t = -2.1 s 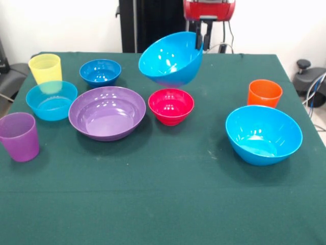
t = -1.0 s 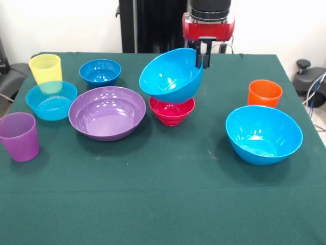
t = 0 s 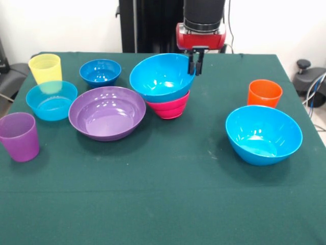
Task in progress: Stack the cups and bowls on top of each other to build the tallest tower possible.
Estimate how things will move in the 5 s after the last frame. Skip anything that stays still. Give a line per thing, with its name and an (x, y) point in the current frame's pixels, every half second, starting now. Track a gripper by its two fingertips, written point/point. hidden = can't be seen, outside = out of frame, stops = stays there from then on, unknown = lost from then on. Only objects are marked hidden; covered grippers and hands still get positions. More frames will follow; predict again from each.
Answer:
large light blue bowl: (162, 79) (160, 80) (159, 80) (159, 80) (159, 80) (159, 80) (159, 80) (159, 80) (165, 82) (171, 84) (172, 85)
small pink bowl: (168, 103) (166, 103) (166, 103) (166, 103) (165, 103) (165, 103) (165, 103) (165, 102) (165, 99) (164, 98) (161, 99)
red robot gripper: (191, 75)/(198, 75) (187, 77)/(196, 77) (187, 77)/(195, 78) (187, 78)/(195, 79) (187, 78)/(195, 79) (186, 78)/(194, 79) (186, 78)/(194, 80) (182, 77)/(198, 81) (178, 78)/(201, 83) (181, 69)/(204, 72) (188, 39)/(215, 42)

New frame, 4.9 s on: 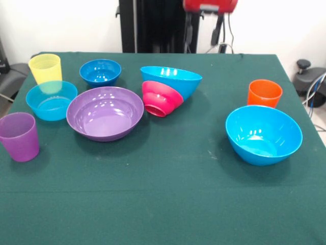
red robot gripper: (187, 44)/(213, 46) (193, 19)/(220, 22) (191, 42)/(216, 44) (190, 53)/(214, 55) (187, 54)/(212, 56) (181, 47)/(206, 49) (152, 40)/(179, 43) (125, 46)/(152, 49) (135, 48)/(162, 50) (141, 47)/(168, 48) (116, 39)/(144, 42)

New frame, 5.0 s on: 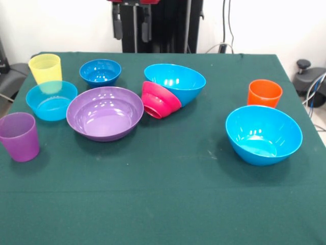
red robot gripper: (118, 39)/(146, 42) (94, 38)/(122, 41) (84, 50)/(110, 52) (77, 71)/(103, 73) (75, 85)/(100, 86) (75, 88)/(100, 89) (67, 86)/(93, 87) (53, 84)/(78, 84) (67, 95)/(91, 94) (74, 100)/(98, 99) (63, 94)/(87, 93)

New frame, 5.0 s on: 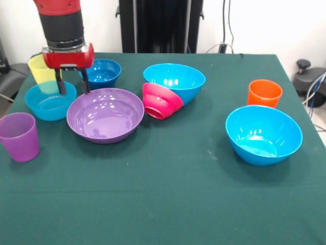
wide purple bowl: (105, 115) (105, 115) (105, 115) (105, 115) (93, 106) (85, 99) (83, 97) (84, 96) (87, 98) (90, 95) (91, 93)
translucent blue bowl: (50, 101) (50, 101) (50, 101) (50, 101) (36, 102) (28, 102) (28, 102) (30, 101) (34, 99) (36, 99) (37, 100)
yellow cup: (46, 73) (46, 73) (46, 73) (46, 73) (39, 74) (36, 75) (36, 74) (39, 73) (44, 72) (47, 72) (47, 72)
small dark blue bowl: (100, 74) (100, 74) (100, 74) (100, 74) (99, 71) (97, 70) stops
red robot gripper: (63, 94)/(87, 93) (46, 84)/(71, 85) (57, 93)/(80, 92) (62, 100)/(85, 99) (50, 97)/(73, 96) (45, 98)/(67, 97) (47, 101)/(70, 100) (49, 101)/(73, 101) (52, 101)/(76, 101) (55, 100)/(70, 103) (57, 99)/(66, 104)

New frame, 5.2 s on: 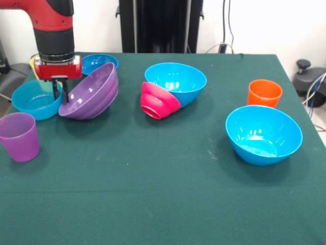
small pink bowl: (159, 101) (159, 101) (166, 104) stops
wide purple bowl: (90, 92) (100, 95) (107, 100) stops
translucent blue bowl: (37, 100) (40, 96) (55, 44) (66, 17) (86, 14) (104, 17) (123, 24) (142, 35) (147, 47) (149, 55) (153, 55)
red robot gripper: (57, 99)/(66, 104) (60, 93)/(69, 97) (74, 38)/(84, 46) (86, 10)/(95, 20) (107, 8)/(116, 16) (124, 12)/(131, 20) (142, 21)/(149, 27) (160, 35)/(167, 39) (163, 48)/(170, 51) (165, 56)/(172, 58) (168, 57)/(175, 58)

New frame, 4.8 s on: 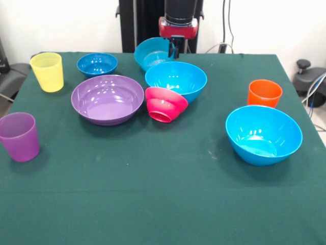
small pink bowl: (166, 104) (166, 104) (166, 104) (166, 104) (166, 104) (166, 104) (166, 104) (166, 107) (163, 117) (161, 121) (159, 122)
wide purple bowl: (107, 100) (107, 100) (107, 100) (107, 100) (107, 100) (107, 100) (107, 100) (107, 100) (107, 100) (108, 97) (110, 94)
translucent blue bowl: (155, 55) (143, 46) (134, 27) (144, 10) (157, 18) (154, 32) (156, 57) (156, 77) (152, 91) (151, 99) (150, 101)
red robot gripper: (170, 57)/(176, 59) (159, 47)/(166, 50) (151, 25)/(158, 32) (162, 7)/(170, 15) (177, 15)/(184, 22) (174, 31)/(182, 38) (175, 57)/(184, 62) (176, 79)/(184, 82) (173, 92)/(181, 94) (171, 100)/(179, 101) (169, 103)/(177, 105)

